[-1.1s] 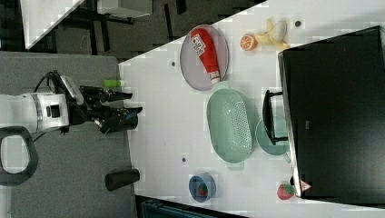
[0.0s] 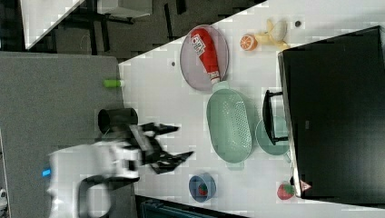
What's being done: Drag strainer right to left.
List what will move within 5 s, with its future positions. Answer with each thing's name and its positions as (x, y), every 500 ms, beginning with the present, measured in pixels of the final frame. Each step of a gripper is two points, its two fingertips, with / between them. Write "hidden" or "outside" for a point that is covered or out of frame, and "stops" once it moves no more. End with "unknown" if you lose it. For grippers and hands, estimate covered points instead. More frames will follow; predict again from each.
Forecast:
mint green strainer: (230, 126) (230, 126) (229, 126) (225, 126) (220, 127) (212, 128) (201, 129) (191, 129) (178, 131) (170, 133) (163, 135)
black robot gripper: (194, 152)/(180, 128) (212, 143)/(202, 119) (225, 136)/(218, 112) (222, 137)/(216, 114) (219, 138)/(214, 116) (211, 138)/(207, 117) (201, 138)/(198, 118) (190, 139)/(187, 119) (177, 140)/(174, 121) (171, 143)/(169, 122) (168, 145)/(166, 123)

